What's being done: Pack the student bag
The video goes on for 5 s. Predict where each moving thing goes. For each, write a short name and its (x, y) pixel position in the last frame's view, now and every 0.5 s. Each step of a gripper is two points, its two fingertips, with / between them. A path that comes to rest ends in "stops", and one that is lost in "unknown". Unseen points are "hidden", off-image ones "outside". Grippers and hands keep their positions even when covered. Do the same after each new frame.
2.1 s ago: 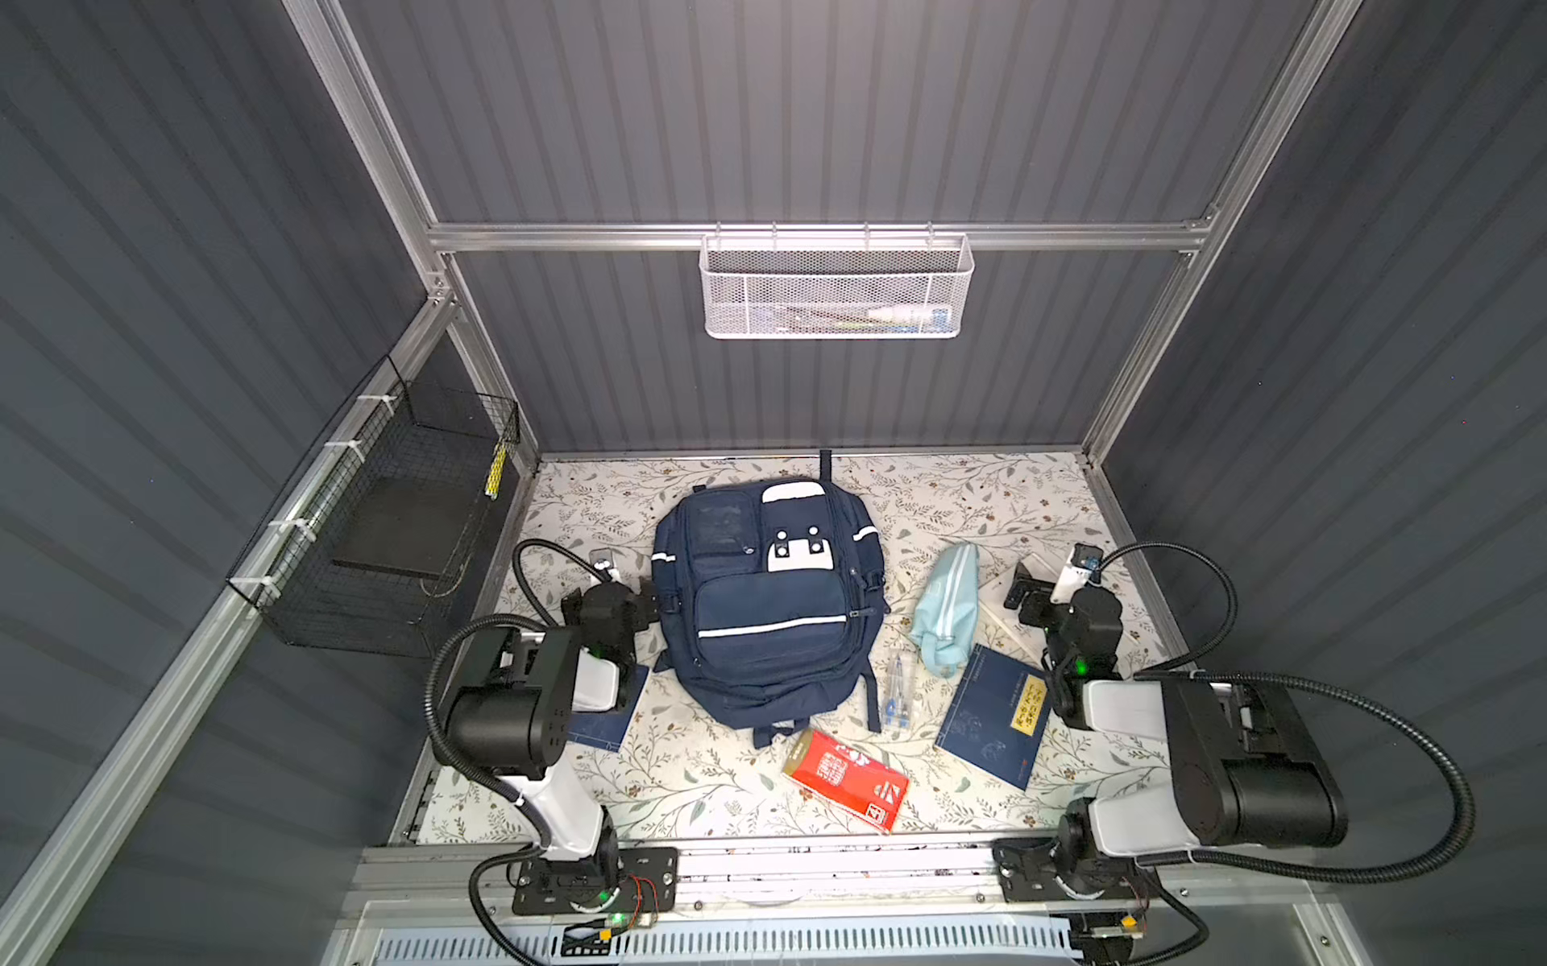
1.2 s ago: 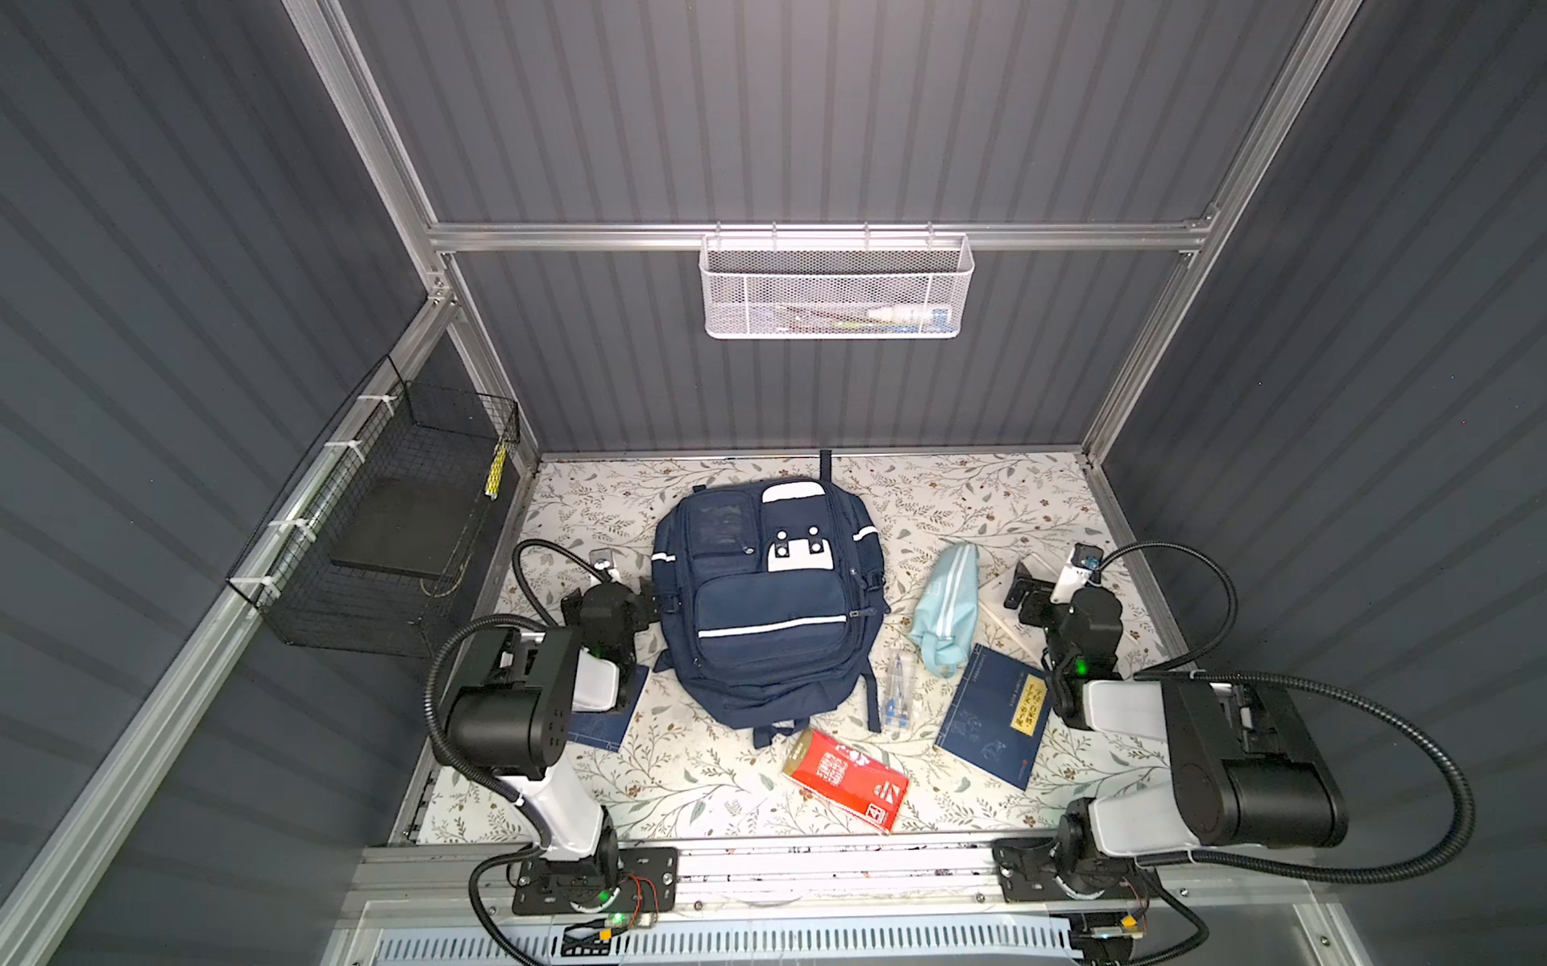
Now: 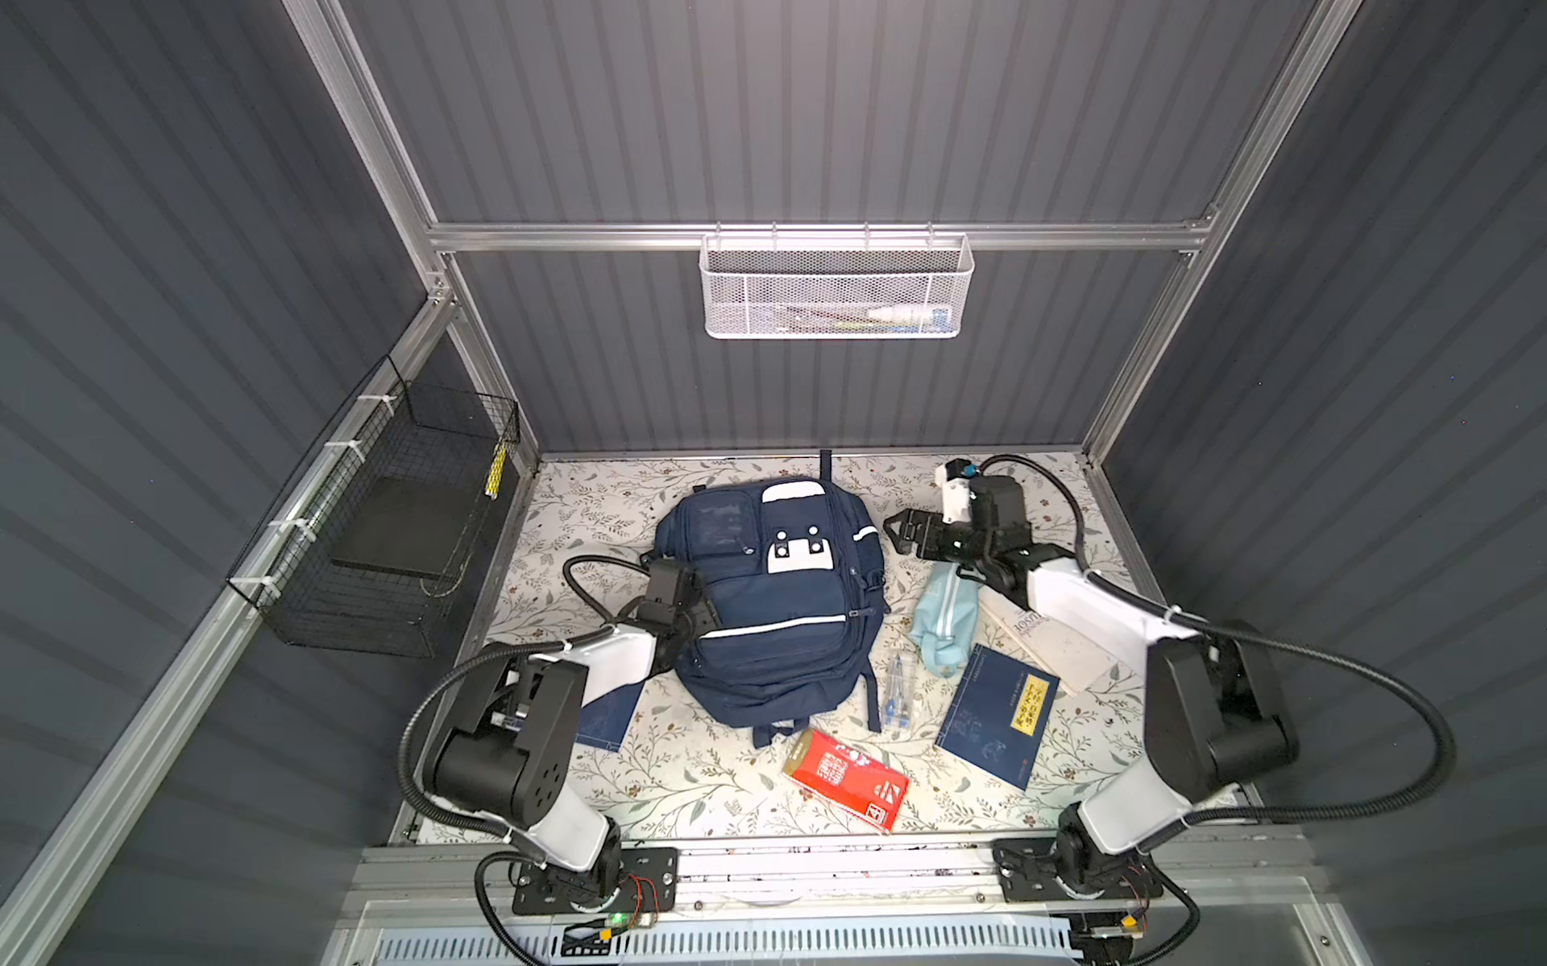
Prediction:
navy backpack: (769, 601) (774, 582) (766, 568) (761, 563) (769, 561) (779, 546) (770, 530) stops
left gripper: (701, 589)/(715, 618) (712, 558)/(723, 581) (720, 517)/(728, 533) (715, 524)/(724, 542) (699, 588)/(708, 610) (694, 575)/(699, 591) (740, 589)/(753, 602) (781, 607)/(799, 619) (793, 596)/(810, 608) (782, 590)/(798, 602) (728, 594)/(738, 606)
right gripper: (887, 519)/(899, 548) (873, 536)/(876, 551) (872, 569)/(876, 585) (864, 582)/(869, 598) (858, 590)/(863, 604) (845, 599)/(851, 611) (839, 587)/(846, 599) stops

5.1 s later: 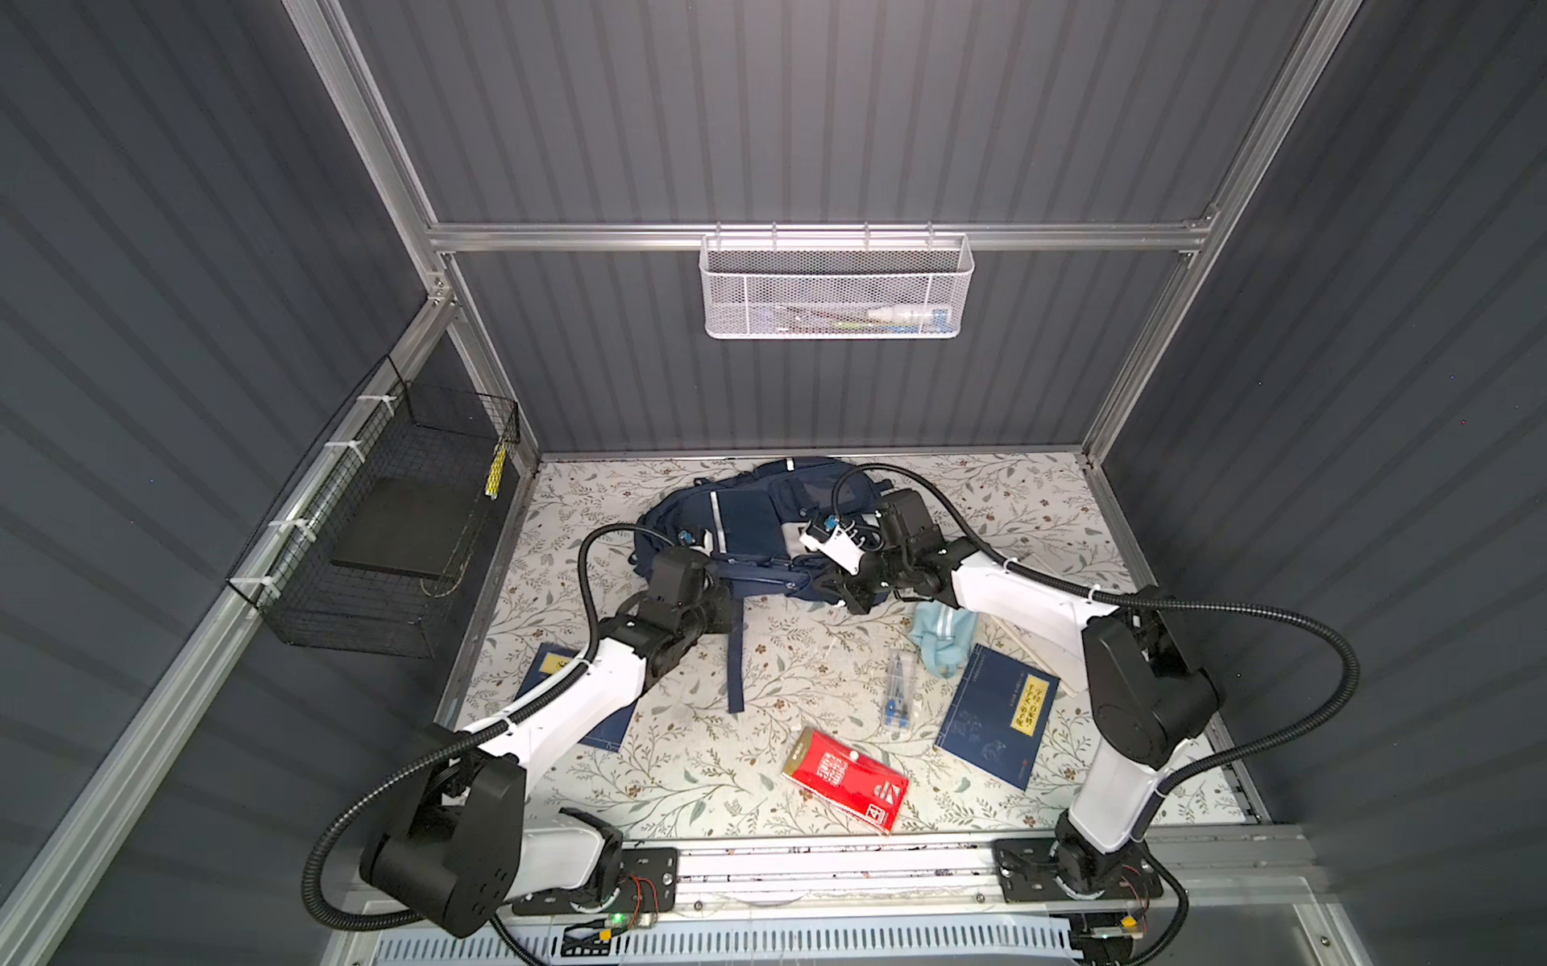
navy backpack: (764, 531) (766, 531) (773, 536) (773, 541) (790, 541) stops
left gripper: (720, 594)/(730, 606) (737, 601)/(745, 611) (740, 606)/(747, 616) (725, 606)/(730, 616) (694, 589)/(696, 601) (728, 616)/(735, 628) (737, 621)/(745, 633) (720, 617)/(727, 629) (710, 613)/(717, 625) (763, 634)/(775, 644) (769, 626)/(780, 636)
right gripper: (839, 587)/(846, 599) (822, 601)/(829, 613) (795, 606)/(803, 618) (798, 613)/(805, 625) (812, 609)/(817, 621) (834, 599)/(841, 611) (802, 630)/(810, 642) (797, 635)/(804, 647) (813, 621)/(820, 633) stops

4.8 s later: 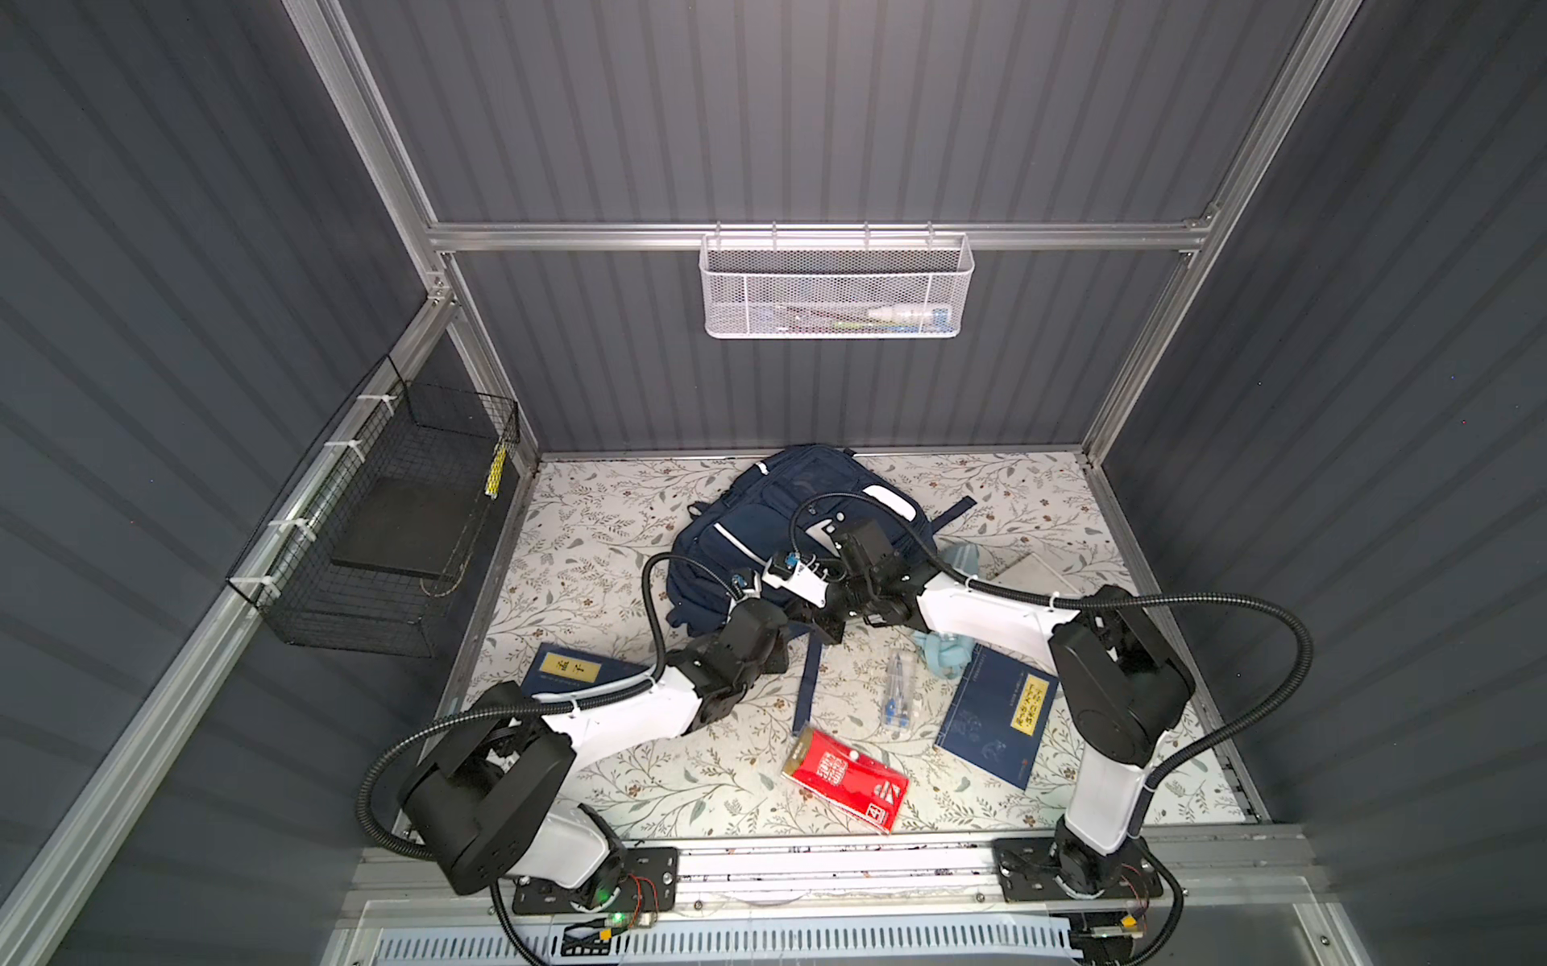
navy backpack: (798, 543) (793, 548) (795, 548) (761, 539) (735, 546) (732, 546) (749, 543) (766, 541) (765, 546) (766, 548) (757, 565)
left gripper: (776, 628)/(788, 638) (754, 623)/(764, 633) (691, 604)/(696, 616) (703, 606)/(708, 618) (759, 640)/(766, 652) (752, 635)/(759, 647) (741, 624)/(748, 636) (730, 613)/(737, 625) (709, 615)/(715, 627) (691, 609)/(696, 621) (674, 577)/(684, 599)

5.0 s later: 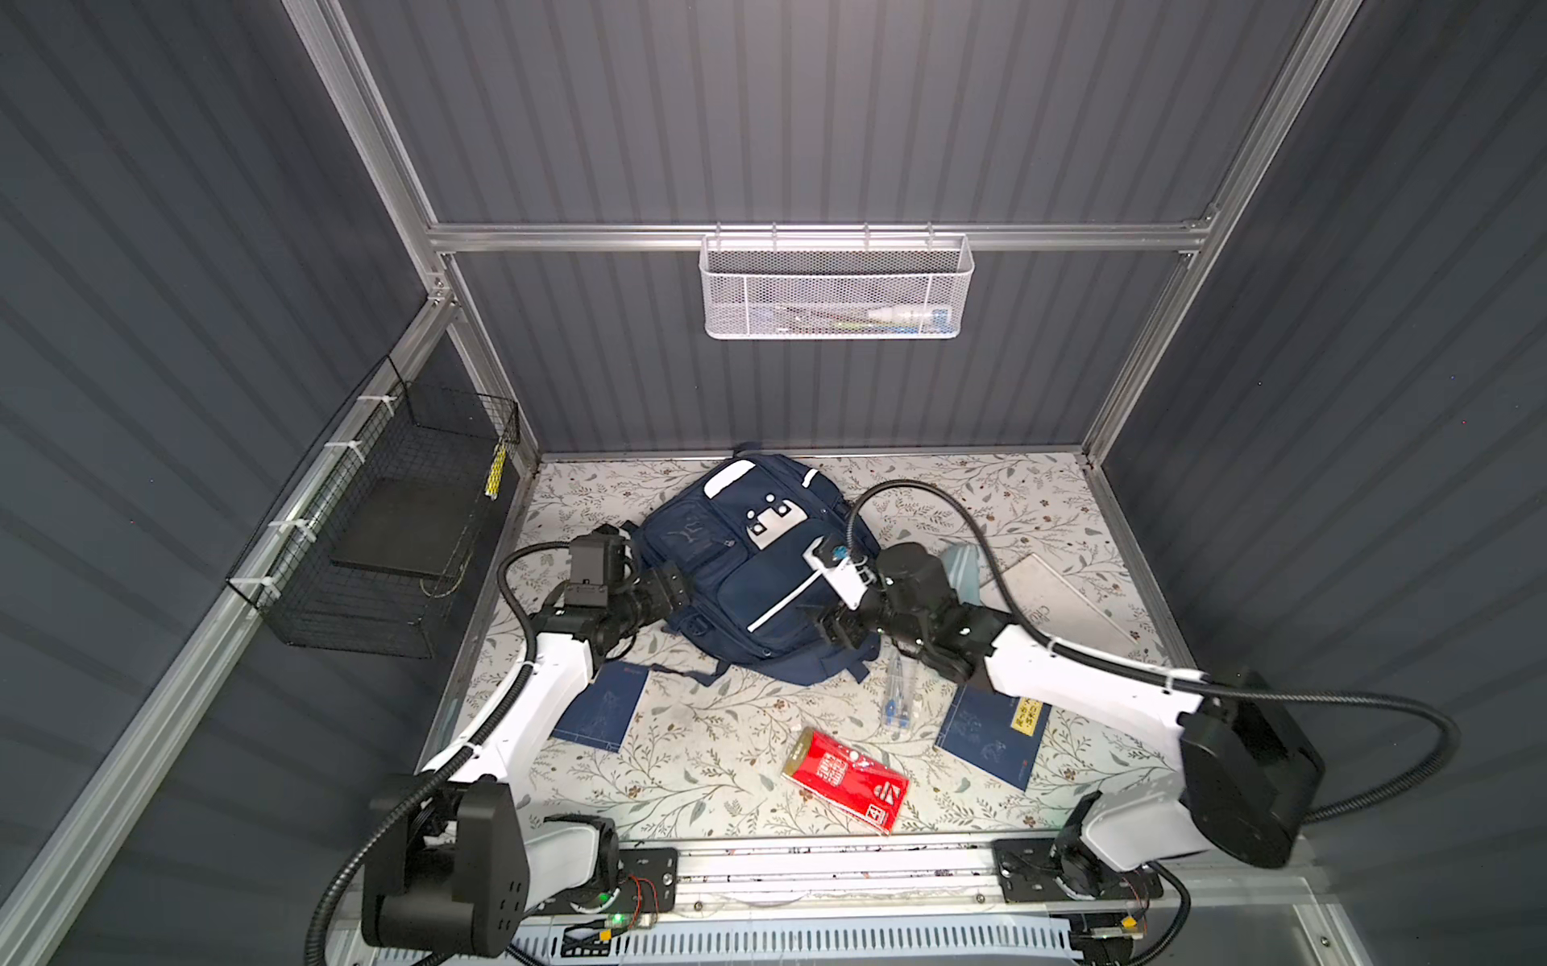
blue book with yellow label: (996, 715) (996, 715) (996, 715) (991, 708) (986, 699) (985, 696) (988, 699) (984, 696) (983, 676) (979, 647) (959, 631)
left gripper: (674, 577)/(684, 599) (914, 587)/(911, 618) (966, 681)/(958, 713) (973, 691)/(964, 718) (967, 679)/(960, 703) (962, 676)/(957, 698) (971, 683)/(964, 707) (971, 684)/(965, 707) (976, 681)/(969, 704) (977, 659)/(969, 680) (955, 629)/(950, 644)
right gripper: (819, 618)/(834, 642) (998, 565)/(996, 592) (1010, 638)/(1006, 664) (1013, 663)/(1004, 689) (1016, 675)/(1005, 701) (1025, 677)/(1015, 701) (1018, 671)/(1006, 697) (1014, 676)/(1006, 694) (1008, 665)/(1006, 677) (999, 638)/(1001, 649) (980, 618)/(982, 628)

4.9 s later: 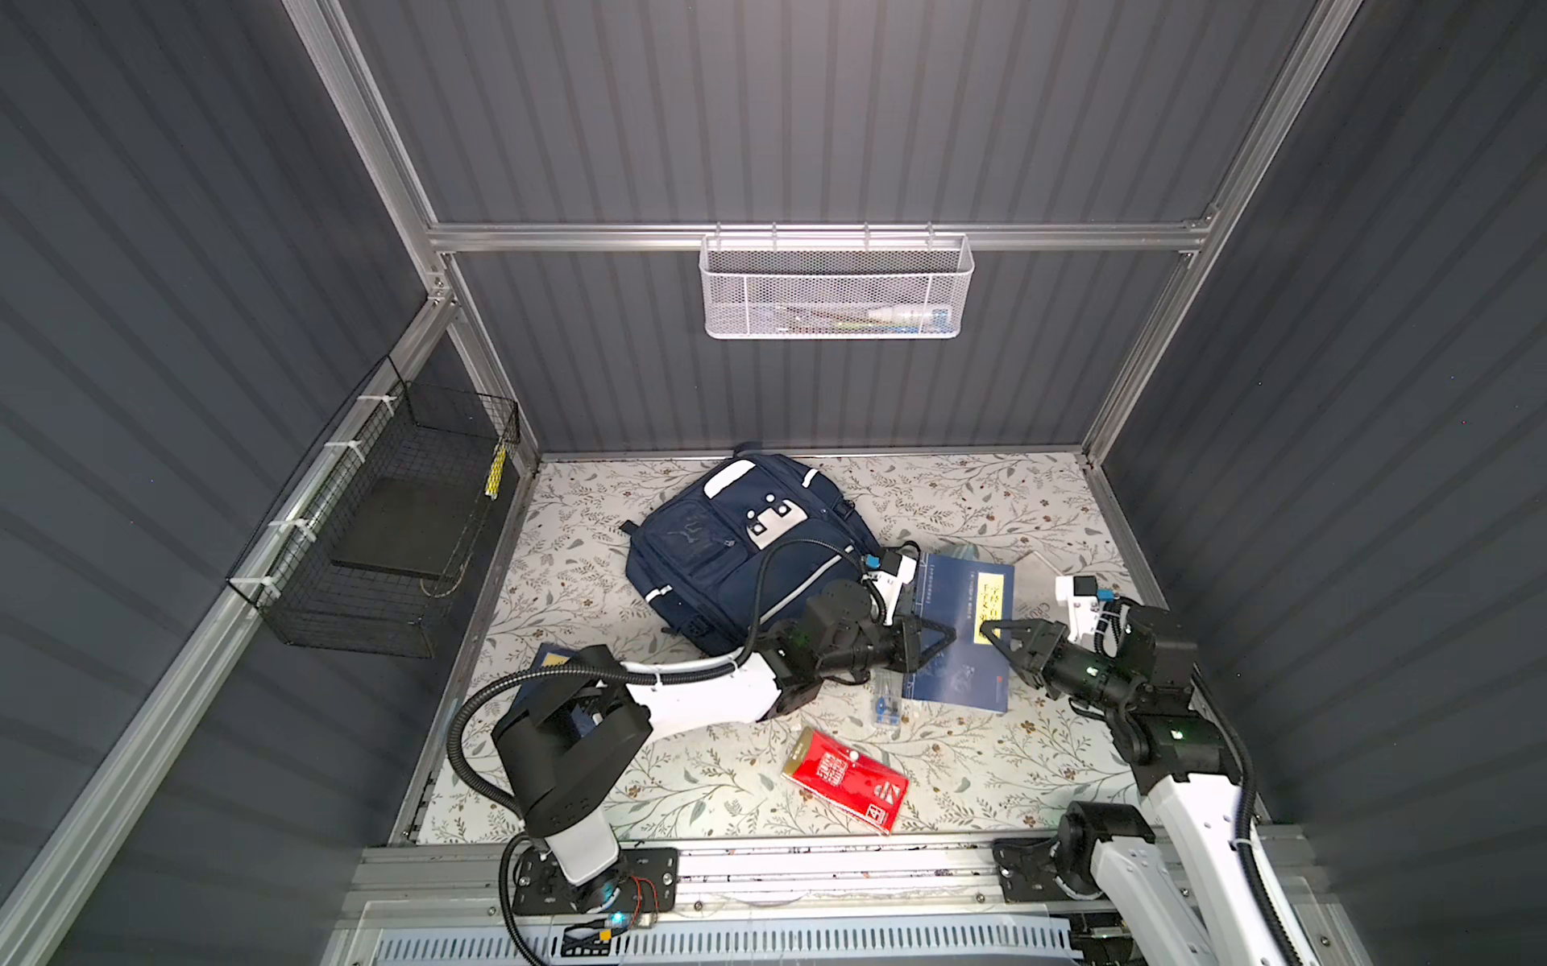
blue book with yellow label: (960, 633) (957, 626) (957, 613) (971, 604) (979, 599) hidden hidden hidden hidden hidden hidden
left gripper: (955, 630)/(950, 645) (957, 626)/(952, 640) (952, 611)/(948, 625) (881, 602)/(873, 621) (832, 583)/(823, 604) (814, 549)/(807, 569) (796, 515)/(790, 533) (791, 499)/(786, 517) (804, 508)/(798, 529) (817, 517)/(810, 541) (950, 595)/(940, 627)
right gripper: (981, 623)/(984, 633) (977, 598)/(977, 610) (969, 592)/(972, 601) (986, 584)/(988, 594) (968, 574)/(971, 584) (899, 559)/(902, 570) (830, 545)/(834, 556) (823, 535)/(826, 549) (909, 530)/(908, 552) (996, 526)/(991, 555) (1040, 542)/(1030, 571)

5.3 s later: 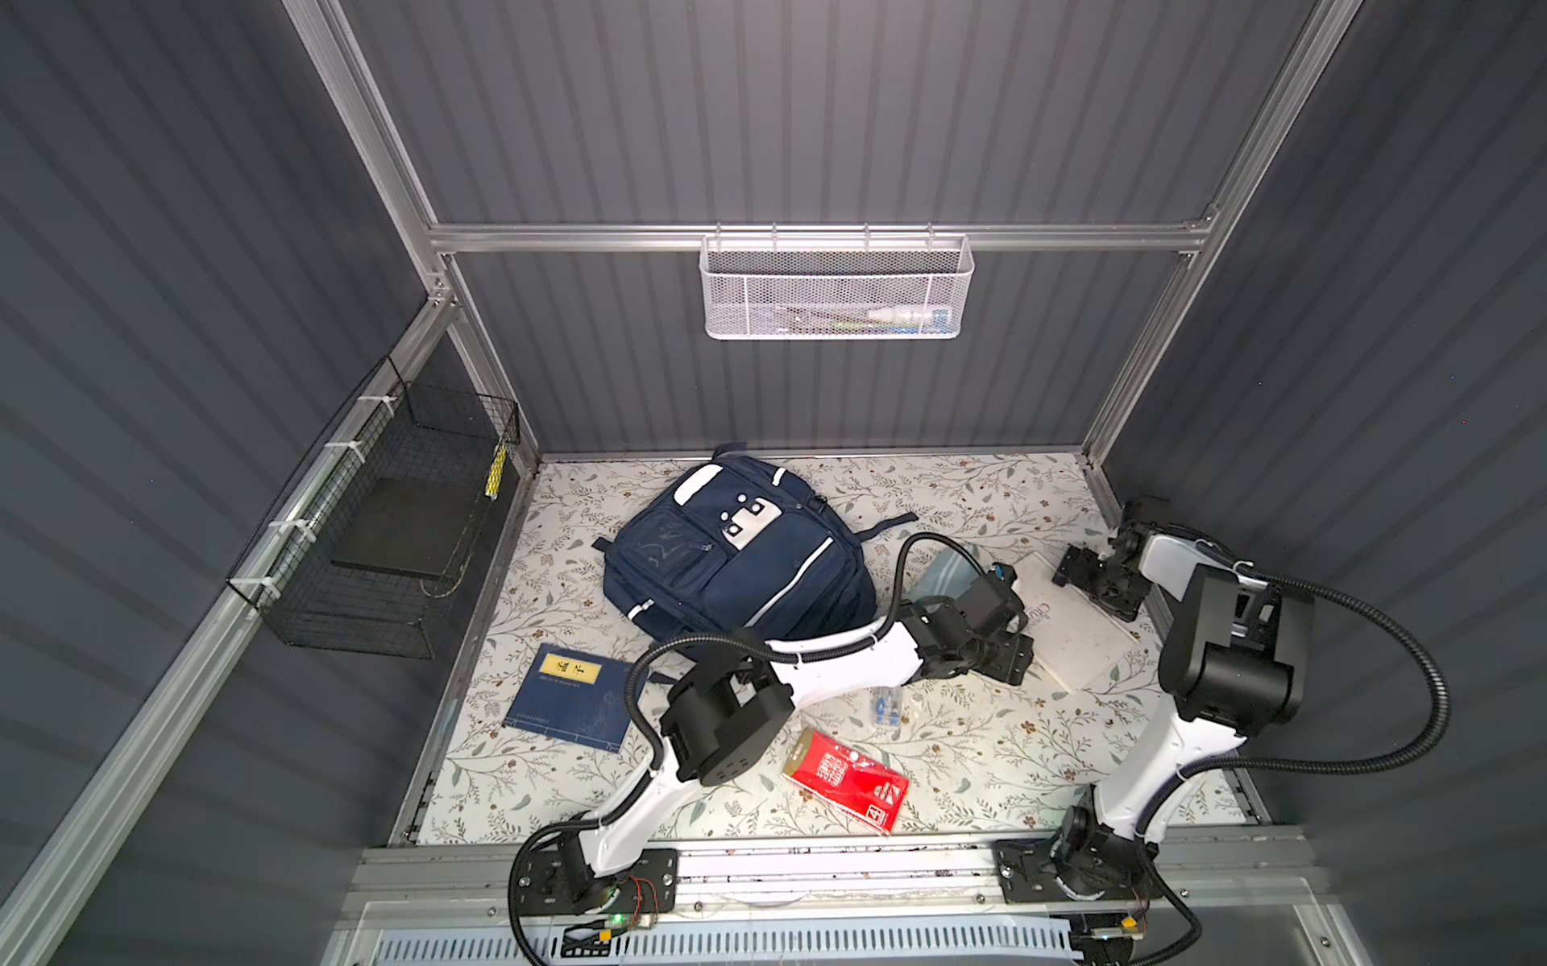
white book: (1064, 621) (1044, 633) (1028, 644) (1009, 629) (1006, 624) (1045, 607) (1039, 582) (1001, 568) (961, 560) (871, 562) (795, 546)
light blue pencil pouch: (935, 606) (933, 601) (927, 598) (916, 589) (909, 584) (909, 584) (909, 584) (909, 584) (909, 584) hidden (909, 584)
left gripper: (1030, 642)/(1018, 679) (1030, 652)/(1018, 686) (1014, 632)/(1004, 664) (1000, 613)/(990, 643) (997, 606)/(987, 633) (1030, 603)/(1020, 631) (969, 547)/(958, 580) (893, 549)/(878, 580) (852, 579)/(835, 601) (808, 495)/(798, 510) (803, 481)/(793, 495)
right gripper: (1066, 551)/(1054, 580) (1061, 575)/(1047, 606) (1064, 597)/(1041, 629) (1040, 606)/(1031, 624) (1021, 618)/(1021, 627) (1044, 602)/(1044, 611) (1035, 579)/(1035, 589) (999, 565)/(1000, 575) (959, 557)/(961, 567) (872, 559)/(873, 569) (790, 541)/(793, 551)

